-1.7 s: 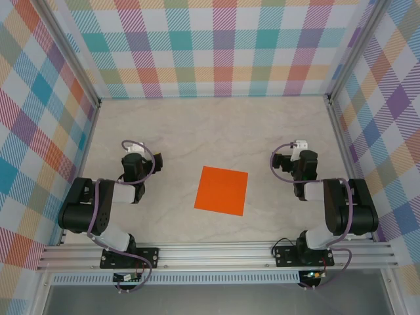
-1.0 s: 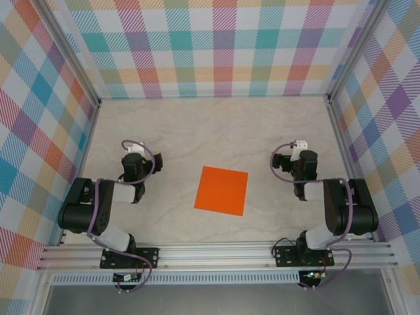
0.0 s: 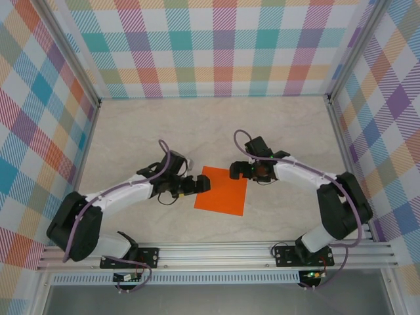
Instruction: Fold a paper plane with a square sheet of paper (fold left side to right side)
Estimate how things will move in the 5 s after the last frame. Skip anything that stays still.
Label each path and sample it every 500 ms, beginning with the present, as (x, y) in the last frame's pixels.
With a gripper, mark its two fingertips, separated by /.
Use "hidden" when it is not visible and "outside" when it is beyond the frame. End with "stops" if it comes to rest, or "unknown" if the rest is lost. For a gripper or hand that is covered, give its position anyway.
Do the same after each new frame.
orange square paper sheet: (222, 190) (221, 190) (220, 189) (220, 189) (220, 188) (220, 189) (220, 190) (221, 190) (222, 190) (226, 183) (227, 163)
robot's left gripper: (190, 192)/(209, 188) (204, 197)/(223, 193) (204, 198)/(223, 194) (204, 198)/(223, 194) (182, 172)/(200, 166) (176, 175)/(193, 168) (184, 184)/(199, 176) (204, 191)/(218, 185) (208, 193)/(220, 187) (205, 189)/(219, 184) (177, 153)/(192, 148)
robot's right gripper: (234, 174)/(255, 176) (229, 172)/(251, 172) (224, 179)/(246, 177) (223, 185)/(234, 185) (236, 173)/(240, 174) (233, 175)/(238, 177) (231, 176)/(239, 181) (232, 177)/(240, 184) (232, 184)/(241, 193) (235, 188)/(235, 188) (238, 151)/(238, 151)

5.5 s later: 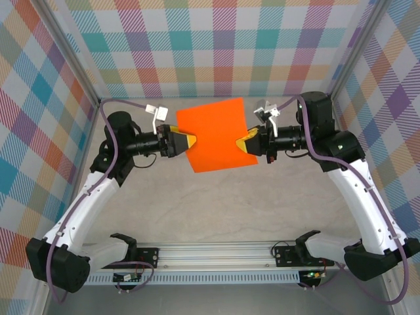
orange square paper sheet: (217, 135) (217, 153) (217, 170) (218, 182) (220, 174) (220, 172) (224, 172) (226, 173) stops
robot's left gripper: (190, 133)/(196, 139) (199, 140)/(199, 141) (206, 159)/(206, 159) (205, 174)/(205, 174) (206, 169)/(206, 169) (204, 167)/(207, 166) (213, 164)/(221, 160) (218, 165)/(225, 160) stops
robot's right gripper: (237, 142)/(237, 142) (242, 142)/(242, 142) (244, 156)/(261, 152) (233, 173)/(241, 176) (227, 166)/(234, 169) (228, 169)/(235, 171) (228, 169)/(235, 172) (228, 166)/(236, 170) (232, 160)/(240, 165) (230, 159)/(236, 164) (227, 163)/(229, 164)

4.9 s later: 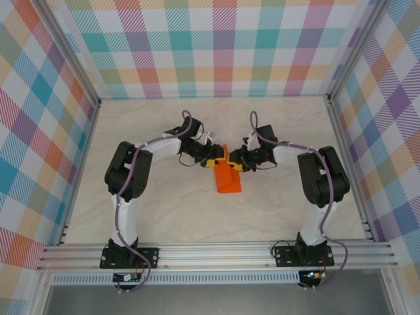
robot's left gripper: (219, 163)/(226, 159) (214, 163)/(223, 158) (211, 174)/(221, 169) (217, 173)/(226, 169) stops
robot's right gripper: (227, 162)/(230, 166) (230, 166)/(230, 166) (234, 168)/(234, 168) (236, 169)/(236, 169) (237, 170)/(237, 170) (237, 168)/(243, 171) (249, 169)/(259, 173) stops

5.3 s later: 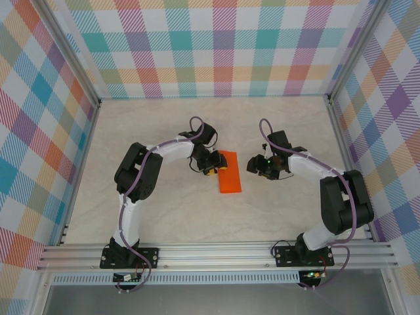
robot's right gripper: (249, 170)/(258, 174) (242, 172)/(244, 173) (240, 171)/(241, 171) (237, 174)/(237, 174) stops

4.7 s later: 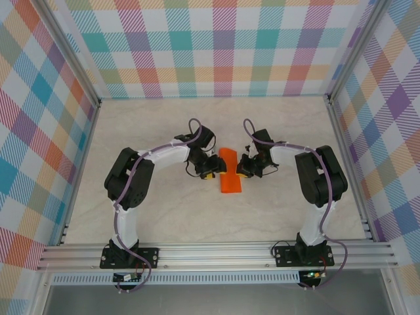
robot's right gripper: (237, 174)/(237, 174) (237, 174)/(237, 174) (237, 174)/(237, 174) (235, 174)/(237, 174) (237, 160)/(241, 161) (240, 162)/(244, 164) (240, 163)/(244, 164) (239, 163)/(243, 165) (238, 166)/(240, 167) (234, 172)/(235, 172) (234, 175)/(234, 175)

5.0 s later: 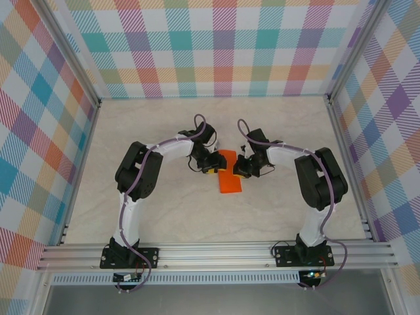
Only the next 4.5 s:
robot's left gripper: (216, 172)/(224, 171) (216, 172)/(224, 170) (213, 171)/(224, 169) (218, 161)/(224, 159) (226, 174)/(232, 172) (220, 178)/(226, 176) (212, 176)/(218, 174) (221, 168)/(225, 166) (220, 170)/(225, 169) (212, 167)/(216, 165)

